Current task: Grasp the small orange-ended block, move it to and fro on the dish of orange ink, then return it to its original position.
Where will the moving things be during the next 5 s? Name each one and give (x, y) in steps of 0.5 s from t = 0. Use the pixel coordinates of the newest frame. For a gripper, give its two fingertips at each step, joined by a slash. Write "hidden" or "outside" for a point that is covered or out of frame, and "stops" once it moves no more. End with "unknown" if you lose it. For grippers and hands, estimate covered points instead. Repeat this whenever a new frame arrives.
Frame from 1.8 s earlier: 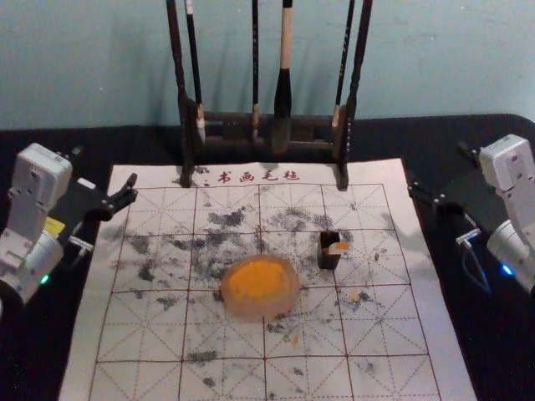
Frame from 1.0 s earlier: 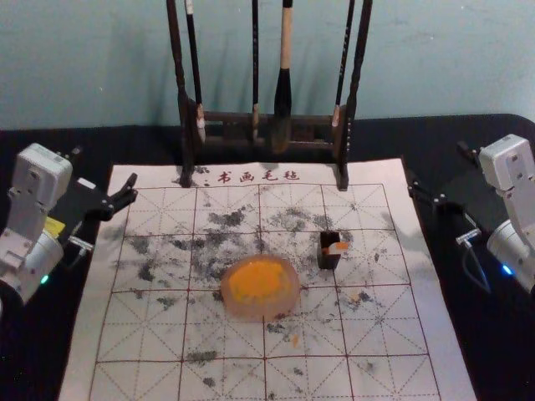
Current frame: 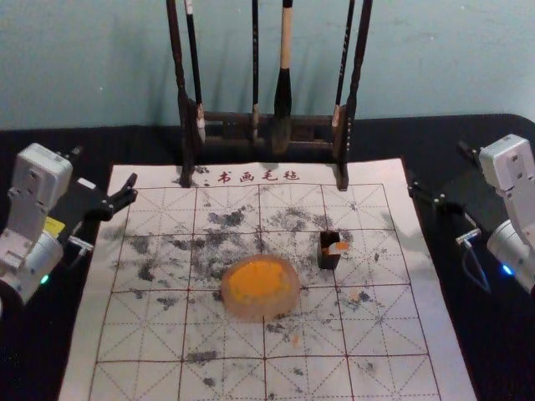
small orange-ended block: (335, 249) (335, 249) (335, 249) (335, 249) (335, 249) (335, 249) (335, 249) (336, 248) (338, 242) (332, 227) (302, 228)
robot's right gripper: (411, 170)/(459, 143) (379, 213)/(417, 173) (355, 268)/(376, 214) (330, 271)/(344, 217) (322, 267)/(337, 215) (322, 267)/(337, 215) (324, 257)/(333, 224) (329, 245)/(332, 235) (330, 237)/(332, 229) (333, 216)/(336, 207) (319, 195)/(323, 187)

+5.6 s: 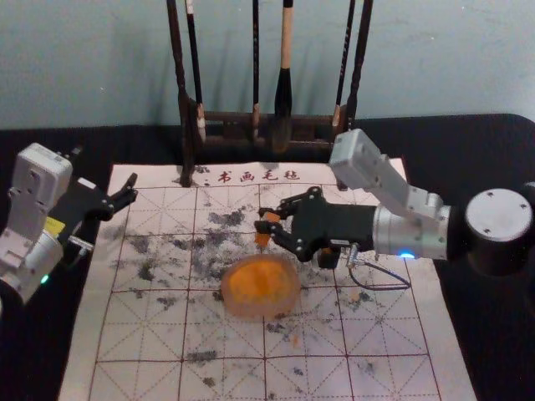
small orange-ended block: (267, 229) (261, 249) (261, 254) (257, 256) (264, 258) (268, 265) (267, 277) (253, 279) (245, 271) (250, 264) (257, 258)
robot's right gripper: (256, 221)/(259, 213) (249, 242)/(251, 233) (250, 247)/(251, 239) (247, 248)/(248, 240) (253, 248)/(255, 240) (262, 260)/(263, 252) (261, 271)/(261, 263) (243, 276)/(243, 267) (233, 267)/(233, 258) (238, 256)/(239, 247) (251, 252)/(252, 244)

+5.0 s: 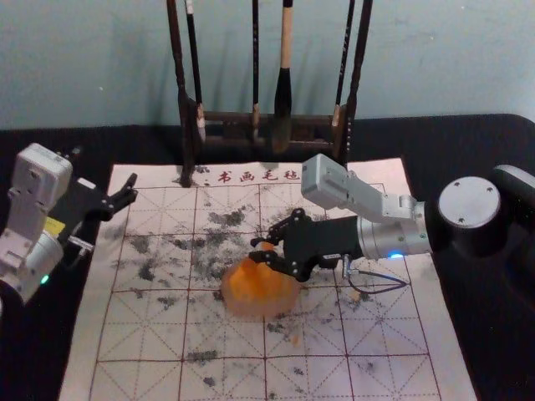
small orange-ended block: (257, 258) (265, 261) (273, 263) (273, 270) (273, 277) (272, 285) (257, 285) (251, 276) (253, 268) (262, 264) (270, 264)
robot's right gripper: (251, 252)/(252, 244) (258, 250)/(259, 241) (266, 257)/(267, 249) (275, 266)/(275, 258) (276, 274)/(276, 265) (266, 282)/(266, 273) (250, 282)/(250, 273) (244, 273)/(244, 264) (246, 263)/(246, 254) (257, 258)/(257, 249) (264, 257)/(265, 248)

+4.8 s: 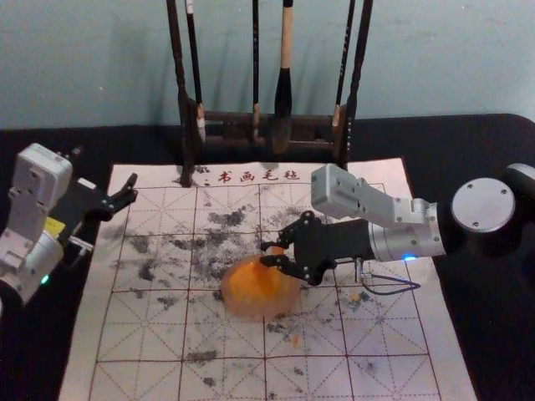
small orange-ended block: (268, 261) (272, 268) (275, 274) (275, 281) (266, 286) (254, 284) (249, 277) (254, 270) (259, 262) (264, 262) (286, 242)
robot's right gripper: (261, 257)/(262, 248) (269, 260)/(269, 252) (272, 267)/(272, 258) (270, 278)/(270, 269) (261, 284)/(261, 275) (247, 282)/(247, 273) (240, 273)/(240, 264) (242, 265)/(242, 256) (251, 258)/(251, 249) (256, 258)/(256, 249) (263, 240)/(264, 231)

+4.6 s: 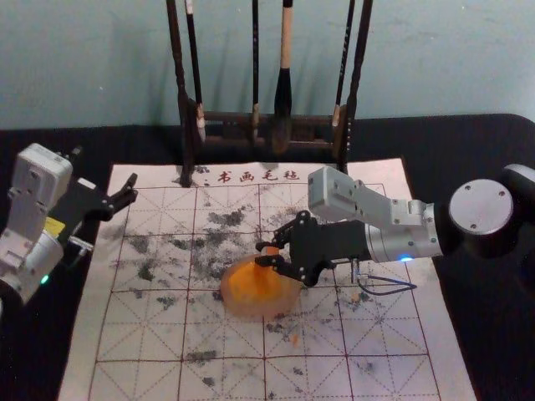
small orange-ended block: (265, 261) (291, 237) (317, 213) (328, 221) (339, 229) (337, 232) (336, 237) (336, 244) stops
robot's right gripper: (257, 257)/(257, 248) (268, 232)/(268, 223) (308, 210)/(309, 200) (337, 219)/(338, 209) (332, 225)/(334, 216) (329, 228)/(330, 219) (328, 232)/(329, 223) (328, 242)/(329, 234) (324, 243)/(326, 234) (322, 249)/(325, 228) (319, 257)/(327, 212)

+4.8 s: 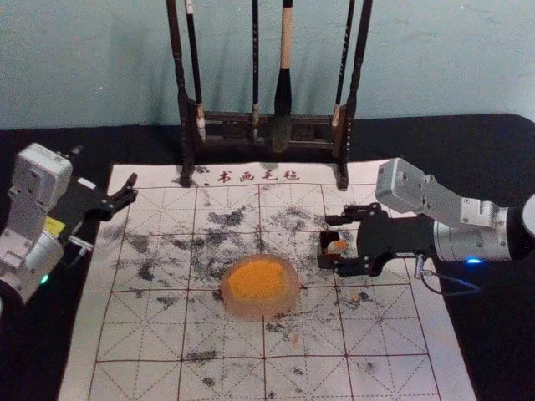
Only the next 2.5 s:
robot's right gripper: (320, 257)/(326, 220) (317, 211)/(340, 159) (364, 183)/(409, 150) (372, 189)/(420, 166) stops

